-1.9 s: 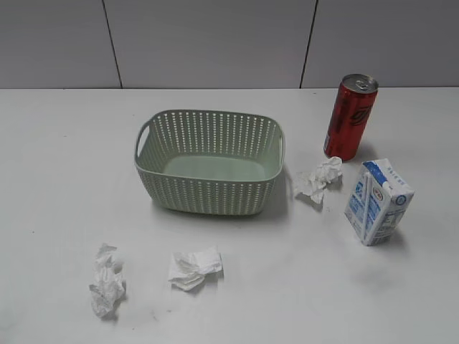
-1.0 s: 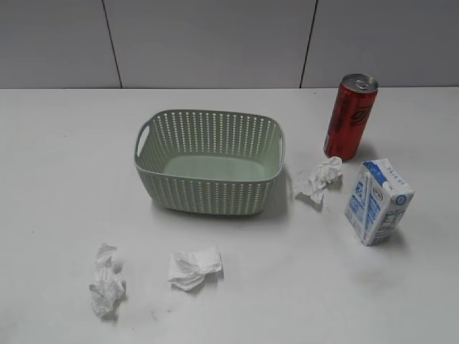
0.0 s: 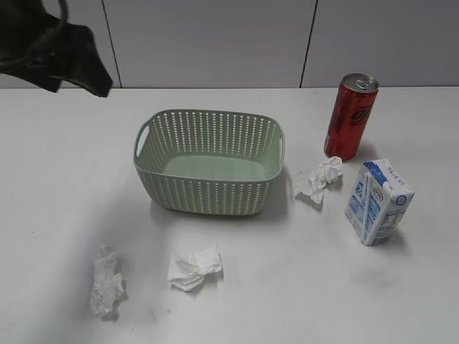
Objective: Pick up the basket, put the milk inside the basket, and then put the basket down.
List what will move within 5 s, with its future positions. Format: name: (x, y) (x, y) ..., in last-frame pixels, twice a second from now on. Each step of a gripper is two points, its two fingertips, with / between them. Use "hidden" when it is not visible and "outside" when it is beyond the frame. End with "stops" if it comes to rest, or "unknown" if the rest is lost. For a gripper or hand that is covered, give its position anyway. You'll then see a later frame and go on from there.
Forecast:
green perforated plastic basket: (209, 162) (209, 162) (206, 164) (196, 151) (193, 134) (196, 131) stops
blue and white milk carton: (379, 203) (379, 203) (379, 203) (379, 203) (379, 203) (379, 203) (379, 203) (379, 203) (383, 205) (391, 131) (351, 97)
robot's left gripper: (58, 88)/(100, 92) (123, 141)/(157, 145) (145, 159)/(156, 160) (144, 160)/(144, 160) (125, 127)/(125, 127) (128, 127)/(128, 127) (128, 127)/(128, 127) (129, 126)/(129, 126) stops
robot's right gripper: outside outside outside outside outside outside outside (364, 164)/(408, 153) (356, 209)/(380, 203) (376, 152)/(398, 148) (259, 22)/(282, 17)

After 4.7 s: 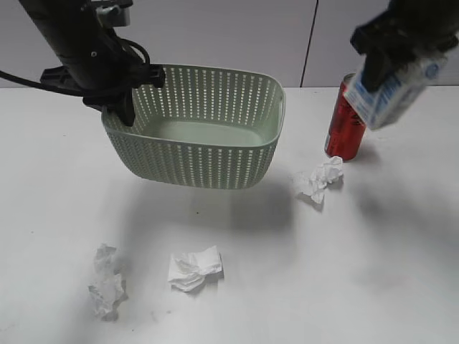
green perforated plastic basket: (195, 127) (194, 130) (193, 132) (194, 133) (197, 132) (199, 132) (199, 132) (199, 132) (200, 131) (211, 154) (216, 160)
blue and white milk carton: (394, 86) (328, 102) (262, 119) (237, 124) (239, 122) (240, 120) (240, 120) (240, 120) (242, 119) (247, 145) (251, 151)
robot's left gripper: (130, 124)/(130, 124) (131, 124)/(131, 124) (128, 125)/(128, 125) (128, 125)/(128, 125) (132, 126)/(132, 126) (133, 126)/(133, 126) (133, 126)/(133, 126) (134, 126)/(134, 126) (135, 125)/(135, 125) (151, 150)/(151, 150) (158, 161)/(164, 160)
robot's right gripper: (358, 90)/(381, 85) (221, 61)/(243, 55) (205, 135)/(232, 126) (268, 11)/(308, 4) (451, 157)/outside outside outside outside outside stops

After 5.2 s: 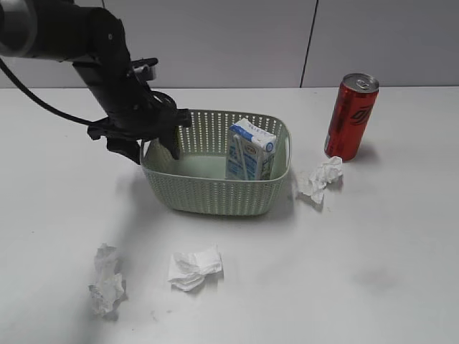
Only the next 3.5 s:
robot's left gripper: (146, 161)/(177, 157) (109, 120)/(154, 117) outside/(40, 79) outside outside outside outside outside

